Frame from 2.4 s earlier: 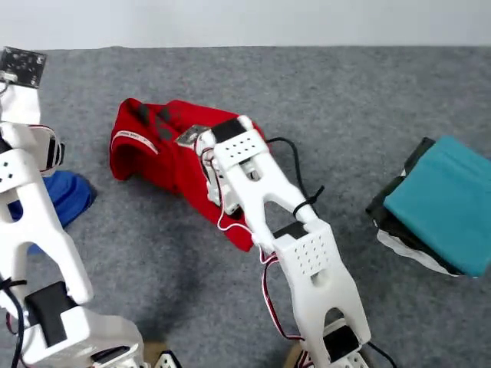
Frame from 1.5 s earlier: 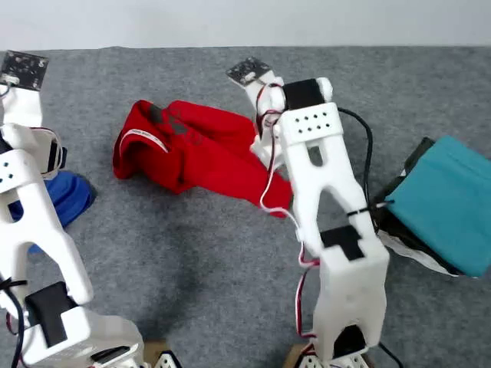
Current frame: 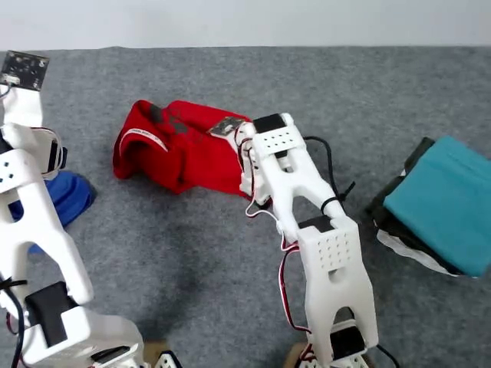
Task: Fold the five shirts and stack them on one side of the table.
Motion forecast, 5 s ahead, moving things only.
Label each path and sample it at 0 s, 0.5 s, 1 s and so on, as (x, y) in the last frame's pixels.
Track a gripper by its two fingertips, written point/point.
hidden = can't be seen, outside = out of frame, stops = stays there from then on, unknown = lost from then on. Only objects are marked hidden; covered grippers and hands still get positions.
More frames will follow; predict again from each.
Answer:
red T-shirt: (198, 155) (201, 153) (212, 146) (235, 153) (229, 154) (226, 155) (235, 163) (234, 168) (225, 175) (218, 186) (218, 186)
left gripper: (58, 166)/(53, 162) (58, 166)/(53, 162) (92, 156)/(85, 152) (163, 182)/(156, 175) (221, 211)/(216, 194) (232, 212)/(228, 201) (182, 182)/(179, 178) (119, 164)/(116, 160) (106, 163)/(102, 158) (120, 164)/(114, 157) (157, 201)/(148, 184)
right gripper: (256, 201)/(267, 207) (278, 202)/(283, 206) (314, 143)/(318, 146) (354, 125)/(359, 129) (353, 129)/(357, 132) (353, 129)/(357, 133) (366, 127)/(370, 130) (367, 124)/(372, 127) (344, 131)/(348, 135) (313, 145)/(318, 149) (313, 145)/(318, 149)

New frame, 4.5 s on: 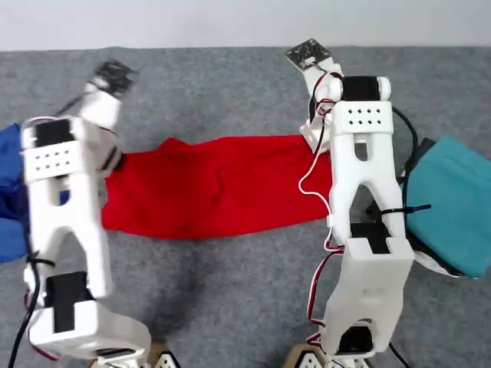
red T-shirt: (218, 186) (218, 186) (219, 179) (217, 170) (210, 161) (205, 141) (189, 129) (193, 151) (198, 174) (201, 190) (202, 180)
left gripper: (120, 164)/(114, 157) (157, 201)/(148, 184) (164, 187)/(157, 174) (141, 147)/(138, 142) (109, 121)/(106, 116) (83, 90)/(79, 86) (11, 39)/(9, 33) (57, 59)/(55, 54) (103, 79)/(100, 75) (139, 95)/(136, 91) (137, 93)/(134, 89)
right gripper: (313, 145)/(318, 149) (313, 145)/(318, 149) (318, 140)/(322, 143) (324, 126)/(329, 130) (330, 105)/(335, 109) (344, 81)/(351, 82) (373, 65)/(383, 61) (348, 75)/(357, 74) (324, 86)/(330, 86) (305, 93)/(309, 95) (305, 85)/(310, 88)

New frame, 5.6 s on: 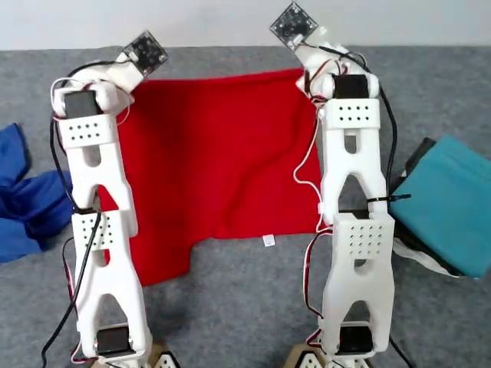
red T-shirt: (203, 169) (202, 179) (199, 197) (197, 208) (199, 211) (199, 212) (200, 211) (200, 209) (196, 208) (192, 207) (191, 207)
left gripper: (135, 90)/(132, 87) (112, 119)/(108, 114) (95, 180)/(92, 176) (93, 223)/(88, 215) (97, 236)/(89, 224) (115, 218)/(107, 205) (131, 197)/(125, 186) (127, 197)/(121, 190) (117, 195)/(111, 187) (107, 193)/(102, 185) (108, 183)/(103, 175)
right gripper: (305, 77)/(310, 80) (307, 106)/(312, 109) (308, 155)/(313, 158) (309, 189)/(314, 192) (309, 202)/(315, 205) (302, 190)/(310, 193) (298, 171)/(306, 174) (305, 156)/(310, 159) (297, 155)/(303, 158) (290, 153)/(295, 156) (290, 147)/(298, 150)

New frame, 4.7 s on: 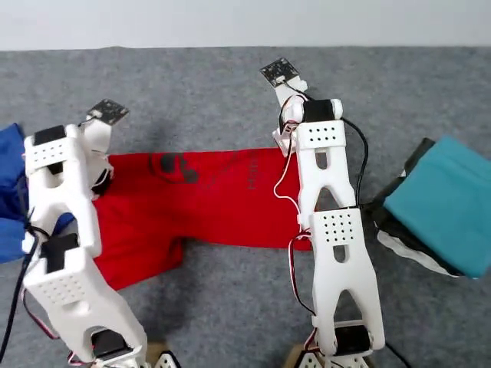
left gripper: (103, 192)/(98, 184) (112, 177)/(106, 169) (103, 181)/(97, 173) (106, 186)/(100, 179) (107, 189)/(101, 181) (107, 189)/(101, 181) (107, 189)/(101, 181) (107, 189)/(101, 181) (107, 189)/(101, 181) (107, 202)/(101, 192) (114, 241)/(107, 229)
right gripper: (287, 153)/(292, 156) (292, 143)/(302, 146) (292, 171)/(300, 179) (291, 180)/(299, 187) (291, 175)/(300, 181) (293, 167)/(301, 174) (295, 164)/(302, 170) (299, 146)/(305, 149) (300, 152)/(306, 156) (303, 140)/(313, 144) (307, 158)/(317, 162)

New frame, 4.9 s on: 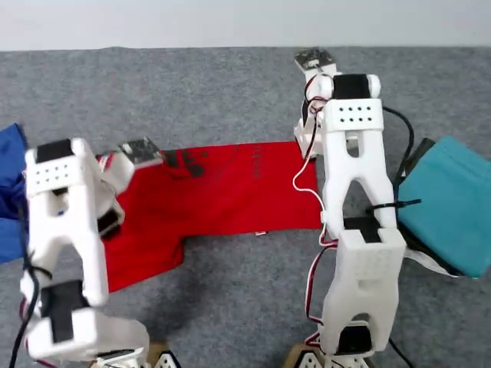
red T-shirt: (193, 202) (193, 202) (193, 202) (193, 202) (193, 202) (193, 202) (193, 202) (193, 202) (196, 197) (198, 194) (199, 192)
left gripper: (112, 235)/(104, 224) (124, 262)/(116, 250) (123, 244)/(115, 234) (122, 226)/(115, 218) (120, 212)/(113, 204) (118, 202)/(111, 194) (121, 273)/(112, 254) (134, 287)/(123, 271) (127, 268)/(120, 259) (123, 252)/(119, 247) (129, 240)/(125, 236)
right gripper: (307, 157)/(317, 162) (308, 159)/(318, 164) (308, 159)/(318, 164) (308, 159)/(318, 164) (308, 159)/(318, 164) (308, 159)/(318, 164) (311, 160)/(321, 166) (331, 160)/(340, 166) (342, 155)/(352, 160) (352, 150)/(361, 155) (352, 149)/(362, 154)

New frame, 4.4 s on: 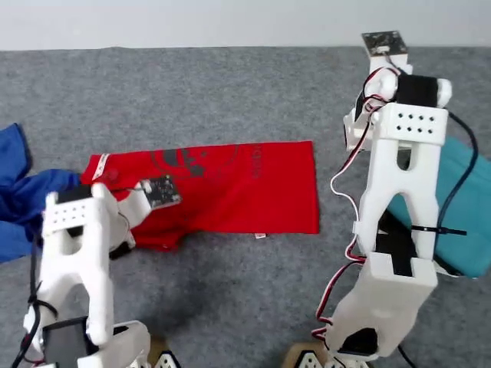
left gripper: (122, 254)/(117, 249) (128, 243)/(124, 238) (134, 231)/(130, 227) (140, 220)/(136, 215) (134, 204)/(130, 199) (134, 206)/(126, 197) (132, 197)/(123, 186) (120, 197)/(111, 187) (103, 214)/(93, 201) (128, 213)/(119, 200) (163, 207)/(154, 195)
right gripper: (351, 150)/(361, 156) (352, 149)/(362, 154) (353, 148)/(363, 153) (354, 146)/(364, 152) (354, 146)/(364, 152) (354, 146)/(364, 152) (354, 146)/(364, 152) (351, 152)/(362, 157) (348, 161)/(358, 166) (343, 163)/(354, 168) (338, 163)/(349, 168)

